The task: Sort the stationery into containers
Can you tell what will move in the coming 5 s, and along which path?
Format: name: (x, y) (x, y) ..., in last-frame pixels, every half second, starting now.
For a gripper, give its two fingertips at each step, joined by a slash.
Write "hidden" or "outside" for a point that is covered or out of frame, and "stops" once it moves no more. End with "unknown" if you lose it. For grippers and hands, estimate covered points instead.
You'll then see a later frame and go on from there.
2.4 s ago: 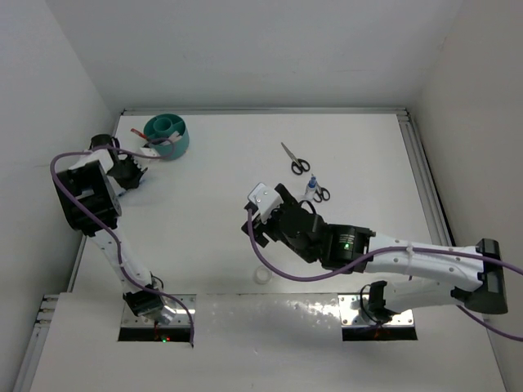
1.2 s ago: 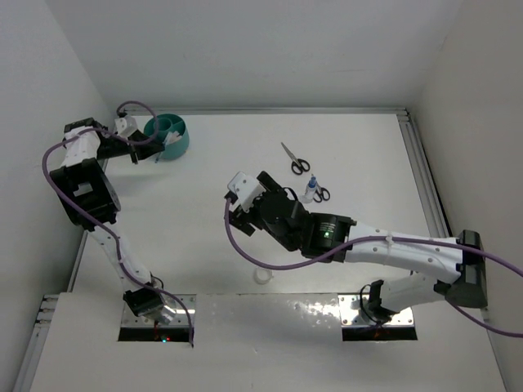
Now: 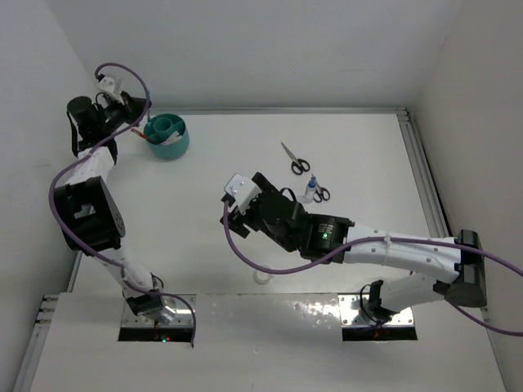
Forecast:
blue and clear pen: (149, 106) (155, 116) (161, 123) hidden hidden hidden hidden hidden hidden hidden hidden
robot's left gripper: (150, 101)/(150, 101) (160, 119)/(160, 119) (160, 123)/(161, 123) (160, 129)/(165, 133) (152, 115)/(158, 119) (131, 85)/(132, 85) (152, 124)/(158, 127) (152, 136)/(158, 138) (152, 136)/(159, 138) (152, 133)/(158, 136) (152, 132)/(159, 134)
robot's right gripper: (229, 210)/(248, 186) (223, 208)/(241, 184) (224, 204)/(243, 181) (223, 204)/(241, 180) (227, 200)/(247, 178) (292, 176)/(314, 170) (317, 202)/(338, 199) (305, 207)/(321, 202) (307, 198)/(318, 195) (303, 190)/(313, 188) (302, 188)/(309, 186)

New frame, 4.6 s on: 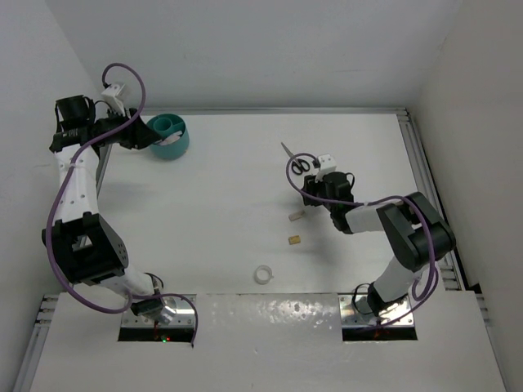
clear bottle with blue cap: hidden hidden hidden (249, 194) hidden hidden hidden hidden (257, 206) (266, 216) (278, 229)
robot's left gripper: (152, 133)/(158, 135) (152, 132)/(159, 134) (204, 146)/(208, 154) (238, 167)/(236, 177) (250, 185)/(247, 194) (253, 183)/(252, 188) (257, 182)/(256, 189) (257, 183)/(257, 186) (258, 180)/(258, 183) (255, 183)/(255, 183) (236, 171)/(236, 171)
robot's right gripper: (303, 190)/(312, 187) (302, 188)/(309, 186) (258, 170)/(262, 162) (243, 200)/(245, 192) (241, 200)/(244, 191) (242, 198)/(245, 189) (244, 198)/(247, 190) (245, 197)/(248, 189) (243, 195)/(249, 184) (240, 192)/(250, 173) (276, 182)/(295, 178)

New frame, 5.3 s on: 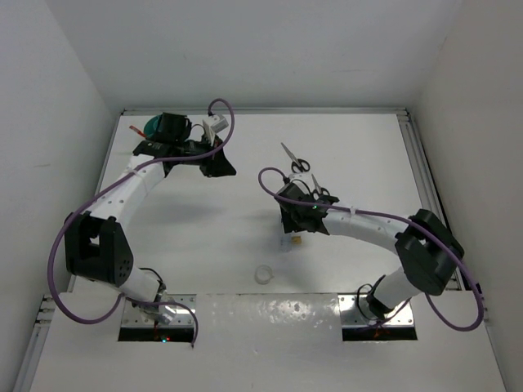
clear bottle with blue cap: (285, 237) (285, 237) (281, 228) (256, 185) (242, 182) (240, 163) (238, 159) (216, 139) (153, 106) (140, 104) (139, 109)
robot's left gripper: (235, 171)/(235, 171) (235, 171)/(235, 171) (233, 169)/(237, 173) (239, 167)/(242, 174) (240, 162)/(243, 168) (241, 161)/(245, 166) (242, 161)/(244, 163) (219, 137)/(222, 139) (144, 100)/(149, 100) (134, 96)/(140, 96) (135, 109)/(141, 109)
robot's right gripper: (290, 224)/(303, 221) (281, 234)/(293, 231) (282, 234)/(288, 232) (255, 190)/(261, 186) (244, 188)/(249, 183) (240, 173)/(246, 169) (241, 172)/(247, 168) (234, 181)/(256, 166) (247, 179)/(269, 167) (246, 181)/(266, 170) (245, 182)/(265, 172)

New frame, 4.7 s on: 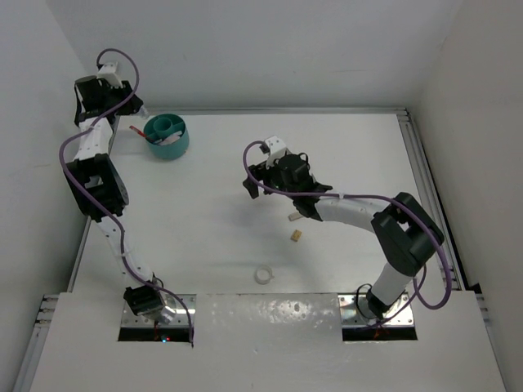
clear bottle with blue cap: (138, 105) (140, 110) (142, 115) (147, 122) hidden hidden hidden (152, 128) stops
robot's left gripper: (134, 101)/(140, 101) (135, 109)/(141, 109) (138, 108)/(144, 109) (142, 108)/(148, 109) (147, 120)/(153, 121) (144, 120)/(155, 122) (134, 96)/(150, 99) (136, 102)/(146, 105) (142, 133)/(153, 136) (146, 142)/(157, 145) (153, 145)/(163, 148)
robot's right gripper: (245, 181)/(265, 171) (245, 182)/(265, 172) (246, 183)/(265, 173) (246, 184)/(266, 175) (247, 185)/(267, 176) (247, 185)/(266, 175) (252, 188)/(262, 182) (266, 250)/(273, 243) (271, 259)/(278, 254) (269, 270)/(275, 265) (272, 264)/(272, 264)

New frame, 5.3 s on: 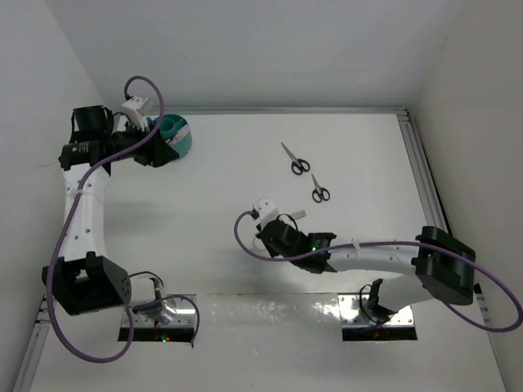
clear tape roll: (260, 243) (239, 208) (218, 173) (211, 169) (201, 159) (189, 134) (178, 110) (192, 116) (186, 122) (181, 127) (178, 133)
robot's left gripper: (169, 150)/(178, 154) (203, 163)/(212, 170) (206, 167)/(216, 173) (212, 170)/(214, 171) (192, 155)/(195, 156) (166, 106)/(169, 106) (176, 110)/(179, 109) (189, 117)/(192, 118) (185, 125)/(188, 125) (177, 125)/(180, 126) (175, 133)/(178, 134)
robot's right gripper: (265, 235)/(265, 235) (231, 167)/(231, 167) (223, 165)/(223, 165) (220, 164)/(220, 164) (223, 176)/(241, 166) (251, 169)/(270, 161) (265, 177)/(282, 172) (269, 183)/(286, 179) (272, 182)/(290, 177) (278, 182)/(295, 177) (280, 182)/(298, 177)

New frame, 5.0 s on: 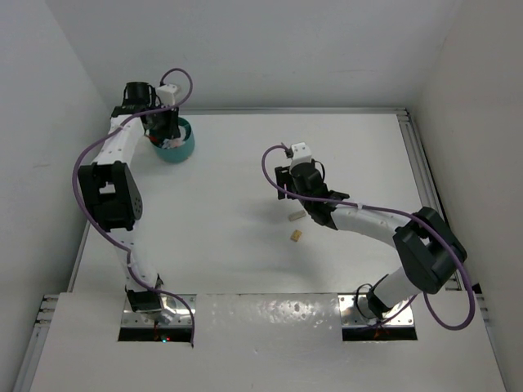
clear tape roll: (178, 133) (175, 127) (190, 123) (187, 127) (184, 130) hidden hidden hidden hidden hidden hidden
robot's left gripper: (174, 133)/(177, 134) (171, 124)/(174, 125) (186, 123)/(189, 123) (185, 126)/(188, 127) (182, 126)/(186, 127) (179, 128)/(186, 129) (180, 124)/(190, 126) (181, 110)/(189, 110) (156, 101)/(164, 101) (149, 106)/(153, 106) (157, 118)/(161, 118)
robot's right gripper: (280, 182)/(298, 177) (281, 183)/(299, 179) (283, 187)/(300, 182) (283, 188)/(301, 184) (284, 189)/(302, 184) (284, 189)/(302, 184) (284, 189)/(302, 184) (293, 178)/(311, 174) (305, 173)/(321, 171) (302, 160)/(309, 159) (308, 175)/(316, 174)

